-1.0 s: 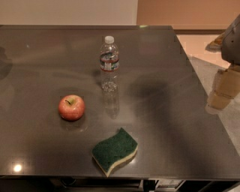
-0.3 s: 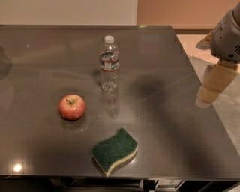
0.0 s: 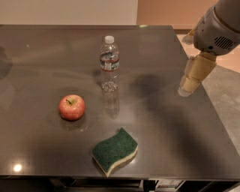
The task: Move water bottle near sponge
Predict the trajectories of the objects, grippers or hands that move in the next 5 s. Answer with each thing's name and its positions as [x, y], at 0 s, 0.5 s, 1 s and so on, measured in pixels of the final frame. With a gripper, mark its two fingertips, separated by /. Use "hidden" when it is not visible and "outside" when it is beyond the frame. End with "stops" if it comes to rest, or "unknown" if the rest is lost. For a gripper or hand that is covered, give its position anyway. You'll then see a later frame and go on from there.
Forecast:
clear plastic water bottle: [109, 65] [109, 65] [109, 65] [109, 65] [109, 65] [109, 65] [113, 65] [122, 66] [134, 71] [137, 82] [141, 92]
robot gripper: [183, 93]/[184, 40] [158, 78]/[163, 32] [134, 68]/[141, 27] [119, 68]/[128, 31] [108, 70]/[116, 35] [104, 66]/[109, 45] [108, 62]/[112, 49] [116, 62]/[121, 50] [129, 68]/[133, 54] [134, 79]/[136, 64] [138, 90]/[139, 73]

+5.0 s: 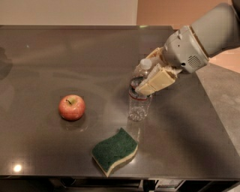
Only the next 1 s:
clear plastic water bottle: [141, 92] [140, 97] [140, 102]
robot gripper: [138, 90]/[139, 73] [139, 96]/[139, 78] [140, 102]/[139, 83]

